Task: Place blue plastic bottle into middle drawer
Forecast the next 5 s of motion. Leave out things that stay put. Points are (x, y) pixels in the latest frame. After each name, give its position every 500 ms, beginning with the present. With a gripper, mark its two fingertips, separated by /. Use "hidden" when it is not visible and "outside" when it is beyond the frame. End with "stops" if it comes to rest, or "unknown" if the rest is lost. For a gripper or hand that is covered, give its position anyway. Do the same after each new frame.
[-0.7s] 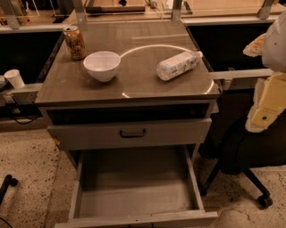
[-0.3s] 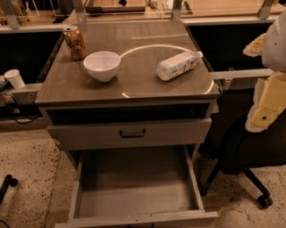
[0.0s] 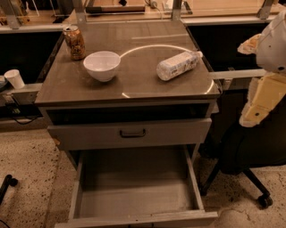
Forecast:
robot gripper with yellow fingers: (238, 50)/(244, 124) (219, 36)/(231, 107) (210, 31)/(227, 101) (196, 34)/(220, 99) (165, 43)/(203, 94) (149, 51)/(186, 90) (148, 50)/(183, 86) (152, 53)/(187, 88) (157, 61)/(182, 86) (159, 65)/(175, 82) (159, 64)/(172, 84)

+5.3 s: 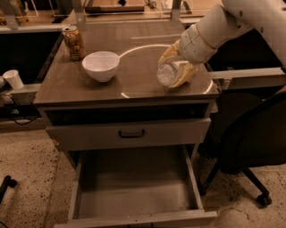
clear plastic bottle with blue label: (175, 72) (167, 78) (176, 85) (174, 84) (180, 89) (190, 102) (186, 138) (177, 166) (176, 163) (163, 165) (156, 166)
robot gripper with yellow fingers: (159, 64)/(171, 87) (153, 65)/(165, 95) (165, 68)/(171, 101) (164, 67)/(170, 100) (171, 67)/(179, 103) (181, 75)/(192, 112) (178, 114)/(186, 150) (170, 147)/(175, 180) (169, 143)/(172, 174) (157, 147)/(158, 174) (150, 150)/(148, 173)

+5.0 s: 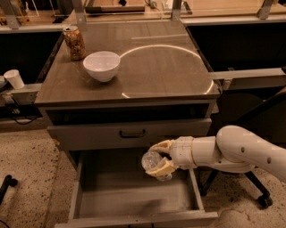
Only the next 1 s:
clear plastic bottle with blue label: (156, 166) (154, 171) (151, 175)
robot gripper with yellow fingers: (150, 150)/(148, 173) (147, 155)/(145, 177) (145, 161)/(143, 181)

